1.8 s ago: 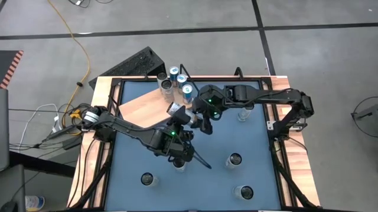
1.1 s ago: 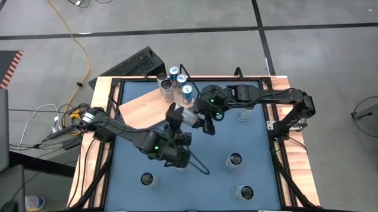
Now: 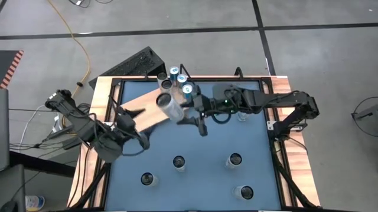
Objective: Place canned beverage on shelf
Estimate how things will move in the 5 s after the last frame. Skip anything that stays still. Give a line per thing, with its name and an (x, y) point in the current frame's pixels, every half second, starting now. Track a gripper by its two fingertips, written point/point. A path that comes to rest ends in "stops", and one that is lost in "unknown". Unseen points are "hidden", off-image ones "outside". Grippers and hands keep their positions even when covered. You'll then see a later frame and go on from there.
silver can with dark top: (170, 108) (182, 143) (187, 164) (183, 164) (176, 159) (170, 152) stops
robot's left gripper: (148, 109)/(159, 124) (156, 123)/(156, 146) (160, 133)/(149, 153) (163, 134)/(149, 154) (167, 136)/(153, 155) (167, 135)/(154, 154) (167, 135)/(154, 155) (170, 137)/(156, 156) (170, 139)/(156, 158) (171, 141)/(159, 156) (170, 140)/(160, 154)
robot's right gripper: (178, 120)/(177, 109) (186, 150)/(179, 138) (199, 170)/(187, 163) (197, 174)/(184, 170) (188, 167)/(176, 162) (185, 159)/(173, 154) stops

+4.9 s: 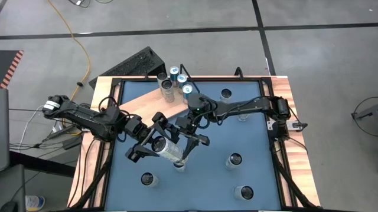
silver can with dark top: (169, 150) (169, 150) (169, 150) (169, 150) (171, 135) (172, 119) (173, 106) (173, 103) stops
robot's left gripper: (170, 140)/(160, 154) (170, 141)/(159, 154) (169, 141)/(159, 154) (169, 141)/(159, 154) (169, 138)/(160, 151) (168, 111)/(168, 124) (175, 97)/(179, 106) (172, 93)/(176, 101) (176, 93)/(181, 101) (177, 93)/(182, 100) (173, 93)/(178, 100)
robot's right gripper: (183, 157)/(172, 153) (183, 156)/(172, 152) (182, 156)/(170, 151) (184, 149)/(171, 145) (188, 137)/(177, 136) (205, 127)/(198, 122) (222, 123)/(219, 109) (239, 143)/(235, 125) (238, 158)/(234, 139) (240, 165)/(236, 144) (241, 167)/(237, 146)

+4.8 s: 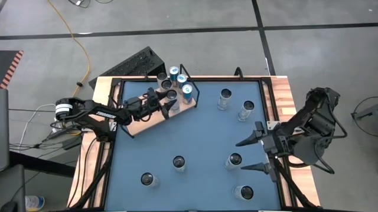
robot's left gripper: (172, 93)/(177, 99) (172, 93)/(177, 99) (172, 92)/(177, 99) (171, 92)/(176, 99) (171, 92)/(177, 99) (170, 92)/(177, 100) (170, 93)/(177, 102) (169, 96)/(176, 104) (165, 96)/(172, 104) (162, 99)/(169, 107) (160, 97)/(168, 106)

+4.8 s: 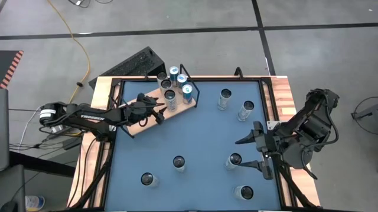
robot's left gripper: (159, 98)/(167, 107) (160, 96)/(168, 104) (161, 95)/(169, 103) (161, 98)/(169, 106) (163, 121)/(165, 131) (157, 154)/(153, 169) (150, 168)/(149, 184) stops
robot's right gripper: (239, 164)/(236, 145) (239, 164)/(237, 145) (239, 164)/(237, 145) (239, 164)/(237, 145) (233, 167)/(232, 148) (217, 170)/(217, 153) (212, 178)/(210, 160) (211, 175)/(209, 157) stops

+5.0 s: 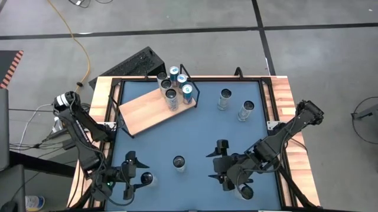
silver can with dark top: (149, 179) (151, 178) (153, 177) (154, 168) (149, 139) (143, 110) (140, 97) (141, 97) (143, 96) stops
robot's left gripper: (150, 169)/(149, 185) (153, 175)/(153, 190) (156, 170)/(157, 182) (157, 157)/(161, 165) (153, 126)/(161, 131) (142, 96)/(152, 97) (136, 88)/(146, 86) (137, 91)/(147, 89) (138, 91)/(150, 90) (138, 87)/(150, 87) (134, 87)/(147, 88)

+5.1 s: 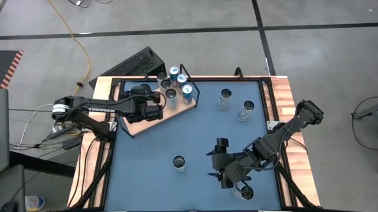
robot's left gripper: (134, 87)/(147, 88) (134, 88)/(147, 89) (131, 86)/(144, 87) (130, 92)/(142, 92) (132, 92)/(140, 93) (140, 93)/(140, 93) (142, 93)/(147, 95) (137, 88)/(151, 93) (132, 91)/(147, 94) (133, 94)/(147, 97) (131, 94)/(145, 96)

